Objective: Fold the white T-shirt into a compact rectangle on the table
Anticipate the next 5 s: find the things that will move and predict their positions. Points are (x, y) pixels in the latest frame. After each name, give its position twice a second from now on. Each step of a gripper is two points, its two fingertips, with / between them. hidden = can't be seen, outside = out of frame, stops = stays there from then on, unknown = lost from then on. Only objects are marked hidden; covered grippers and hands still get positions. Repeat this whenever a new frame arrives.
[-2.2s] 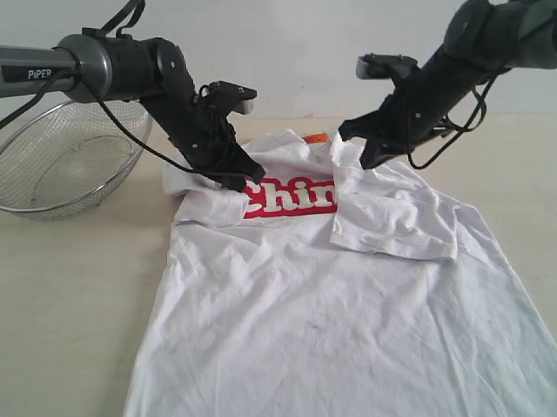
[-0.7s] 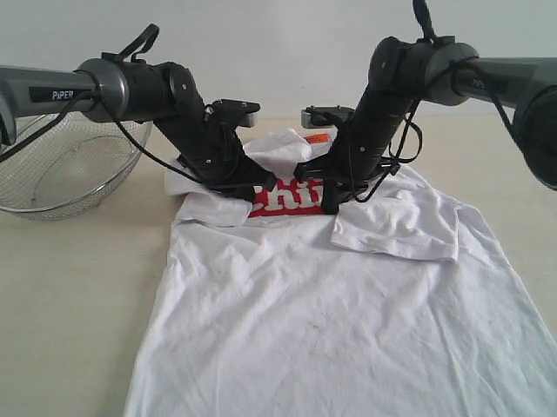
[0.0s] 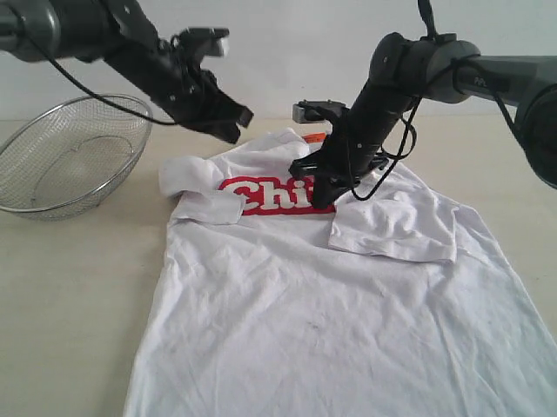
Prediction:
robot's left gripper: (238, 140)/(240, 141) (154, 162)/(157, 163) (142, 166)/(145, 166) (142, 164)/(144, 164) (142, 163)/(144, 163) (148, 181)/(150, 181) (173, 176)/(176, 176) (202, 213)/(205, 214) (217, 236)/(220, 237) (212, 257)/(215, 257) (213, 257)/(215, 258)
robot's right gripper: (315, 206)/(315, 206) (249, 190)/(260, 186) (195, 188)/(219, 174) (212, 193)/(214, 192) (222, 139)/(223, 138) (291, 159)/(291, 159) (316, 224)/(320, 223) (292, 152)/(324, 133) (259, 151)/(283, 136) (229, 171)/(253, 152) (245, 151)/(246, 150)

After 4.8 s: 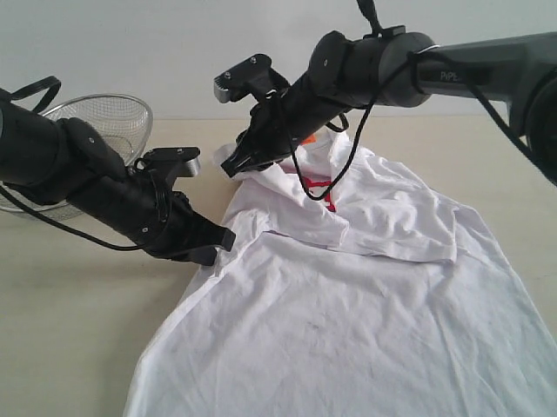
robot's left gripper: (212, 257)/(215, 257) (213, 257)/(215, 258) (213, 262)/(215, 263) (209, 232)/(211, 233) (231, 195)/(233, 195) (270, 215)/(272, 216) (250, 242)/(253, 242) (232, 253)/(235, 254) (231, 256)/(233, 257) (217, 257)/(219, 257) (196, 207)/(198, 207)
robot's right gripper: (237, 163)/(250, 153) (266, 120)/(266, 120) (298, 131)/(299, 131) (271, 100)/(304, 88) (274, 108)/(306, 92) (266, 116)/(299, 101) (258, 120)/(291, 102) (244, 143)/(272, 127) (261, 106)/(262, 106) (268, 120)/(293, 110) (277, 128)/(315, 99)

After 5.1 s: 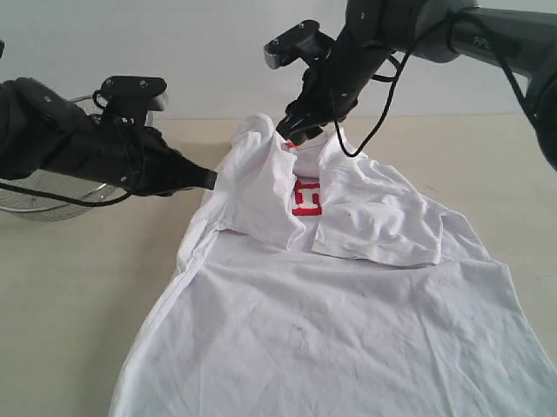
wire mesh basket: (70, 157) (70, 157) (70, 157) (70, 157) (61, 155) stops
robot's left gripper: (191, 180)/(194, 180) (244, 174)/(246, 174) (245, 190)/(246, 191) (215, 188)/(217, 188) (200, 189)/(202, 189) (218, 124)/(220, 125) (239, 155)/(241, 156) (218, 162)/(220, 163) (203, 163)/(205, 163) (229, 147)/(231, 148) (235, 221)/(237, 221)
robot's right gripper: (292, 139)/(317, 121) (335, 162)/(335, 162) (337, 200)/(338, 200) (337, 200)/(338, 200) (337, 201)/(338, 200) (337, 200)/(338, 200) (337, 200)/(337, 200) (340, 200)/(340, 200) (346, 194)/(346, 194) (296, 141)/(296, 141) (280, 181)/(281, 181)

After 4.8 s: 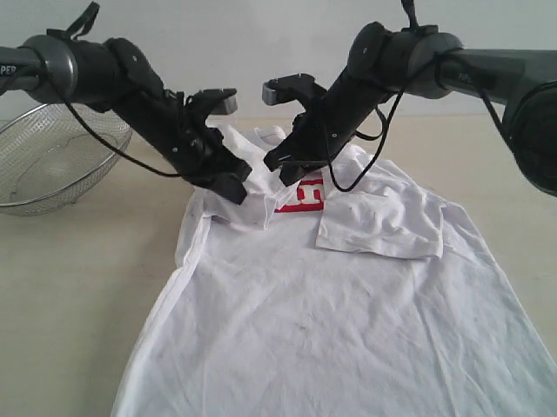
robot's left gripper: (243, 199)/(245, 199) (231, 226)/(233, 226) (220, 228)/(222, 228) (209, 201)/(211, 202) (210, 192)/(212, 193) (217, 214)/(218, 215) (212, 220)/(214, 221) (206, 221)/(208, 222) (198, 213)/(200, 214) (192, 242)/(194, 243) (192, 239)/(194, 240)
robot's right gripper: (283, 178)/(284, 177) (278, 185)/(278, 184) (302, 162)/(303, 162) (289, 136)/(289, 136) (357, 127)/(357, 127) (337, 147)/(338, 147) (346, 153)/(347, 153) (344, 127)/(344, 127) (350, 153)/(350, 153) (373, 203)/(374, 203) (398, 192)/(399, 192)

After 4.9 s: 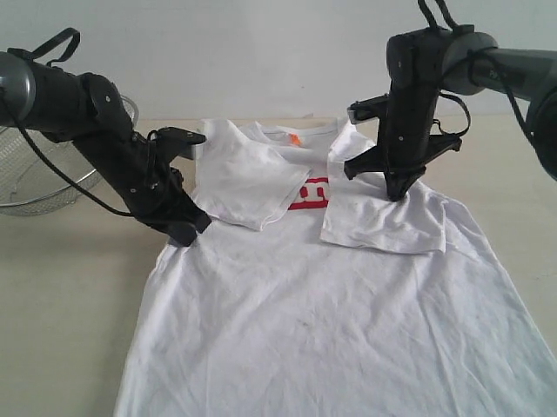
robot's left gripper: (192, 240)/(194, 241) (181, 158)/(183, 159) (94, 219)/(97, 219) (89, 304)/(92, 304) (124, 361)/(126, 361) (171, 382)/(174, 383) (174, 384)/(177, 384) (172, 382)/(174, 382) (172, 381)/(174, 381) (169, 378)/(172, 379) (160, 354)/(162, 355)
robot's right gripper: (398, 197)/(398, 197) (409, 103)/(409, 103) (507, 229)/(508, 229) outside outside outside outside outside outside outside (495, 383)/(496, 383)

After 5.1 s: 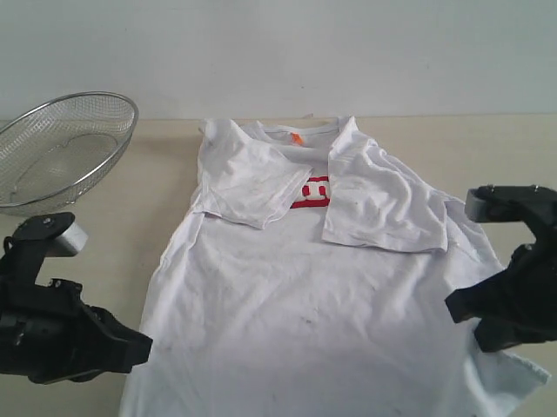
white T-shirt: (324, 293) (309, 284) (294, 272) (287, 259) (303, 238) (308, 228) (309, 225) stops
robot's left gripper: (148, 347)/(150, 348) (107, 390)/(110, 391) outside outside (94, 410)/(97, 411) (94, 411)/(97, 412) (94, 410)/(97, 411) (131, 354)/(134, 354) (230, 334)/(232, 335) (238, 322)/(267, 318) (246, 305)/(280, 279)
robot's right gripper: (480, 343)/(481, 343) (463, 269)/(464, 269) (463, 242)/(464, 242) (441, 189)/(441, 189) (393, 103)/(393, 103) (357, 111)/(358, 111) (335, 108)/(370, 113) (359, 83)/(379, 85) (389, 109)/(389, 109) (377, 111)/(377, 111) (364, 95)/(365, 95)

